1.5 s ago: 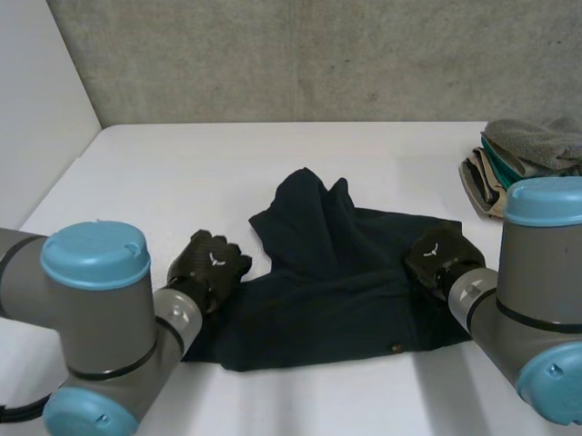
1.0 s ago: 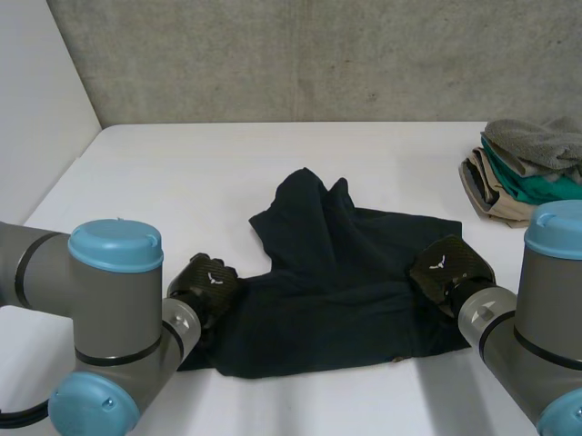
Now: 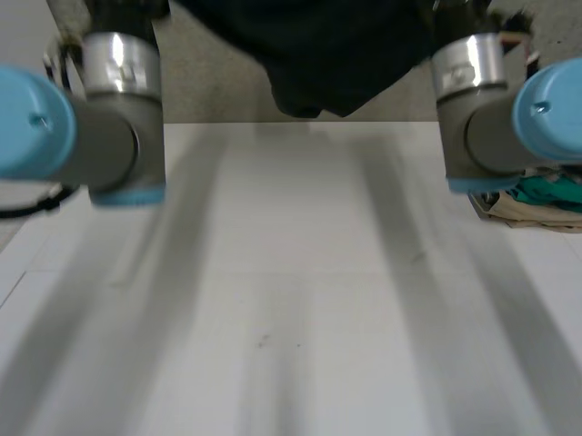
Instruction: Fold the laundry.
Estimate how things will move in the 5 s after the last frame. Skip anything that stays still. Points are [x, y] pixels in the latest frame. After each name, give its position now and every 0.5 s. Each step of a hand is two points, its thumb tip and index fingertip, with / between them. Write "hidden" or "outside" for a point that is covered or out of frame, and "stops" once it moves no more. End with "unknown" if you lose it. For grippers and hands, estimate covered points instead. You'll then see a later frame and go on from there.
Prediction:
dark green shorts: [309, 32] [312, 171] [316, 311] [316, 311] [309, 308] [298, 305] stops
left robot hand: [160, 16]/[164, 2] [192, 188]/[195, 161] [225, 359]/[226, 320] [223, 244]/[253, 193] [224, 238]/[238, 211] [204, 242]/[215, 210] [200, 244]/[213, 211] [196, 245]/[212, 213] [200, 240]/[215, 209] [202, 239]/[217, 209] [195, 255]/[209, 227]
right robot hand: [430, 18]/[426, 2] [432, 193]/[425, 174] [434, 369]/[424, 345] [430, 359]/[419, 336] [429, 356]/[416, 333] [427, 353]/[413, 330] [425, 353]/[412, 331] stops

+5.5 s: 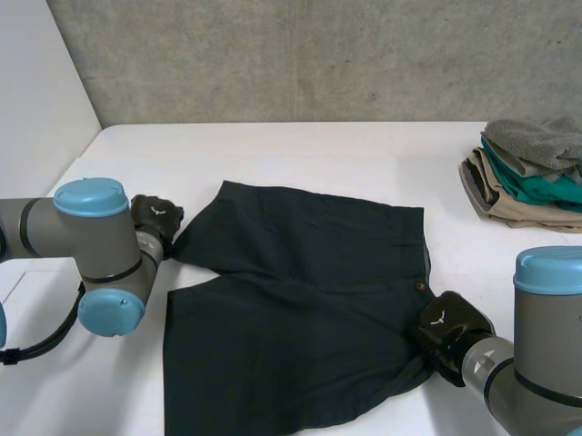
dark green shorts: [296, 306] [296, 304] [296, 300] [306, 310] [334, 290] [346, 254] [340, 255] [373, 253] [336, 243] [333, 252] [329, 262]
left robot hand: [169, 253]/[180, 217] [177, 289]/[195, 239] [205, 372]/[224, 335] [212, 410]/[223, 381] [237, 297]/[243, 269] [255, 209]/[267, 162] [246, 243]/[266, 161] [236, 262]/[256, 175] [201, 255]/[217, 168] [239, 258]/[254, 195] [277, 260]/[290, 221]
right robot hand: [424, 357]/[410, 333] [422, 338]/[408, 314] [424, 319]/[409, 292] [441, 332]/[429, 305] [452, 301]/[443, 277] [441, 253]/[431, 228] [442, 269]/[429, 241] [508, 245]/[496, 218] [277, 270]/[265, 247] [325, 268]/[312, 238] [374, 265]/[359, 228]

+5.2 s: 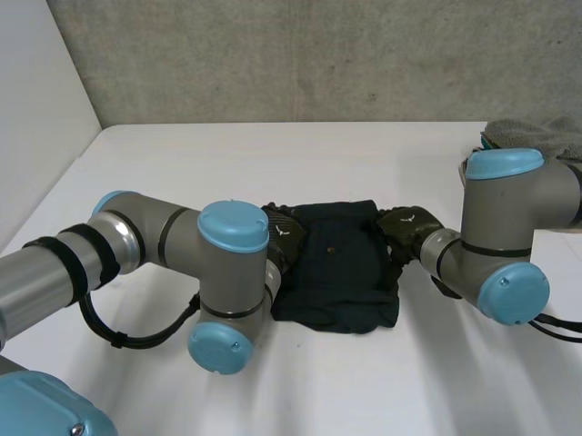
dark green shorts: [327, 266] [326, 264] [326, 264] [316, 236] [317, 235] [318, 234] [331, 217] [413, 138] [540, 96] [546, 133] [549, 134]
left robot hand: [293, 261]/[305, 232] [295, 203]/[338, 106] [297, 249]/[357, 148] [300, 252]/[359, 151] [299, 253]/[358, 152] [298, 254]/[357, 154] [297, 254]/[355, 155] [298, 251]/[355, 152] [299, 253]/[357, 154] stops
right robot hand: [393, 264]/[377, 224] [407, 231]/[384, 144] [353, 332]/[327, 250] [344, 268]/[324, 231] [345, 264]/[325, 228] [346, 260]/[326, 225] [355, 236]/[336, 199] [424, 138]/[408, 92] [573, 91]/[562, 44] outside outside

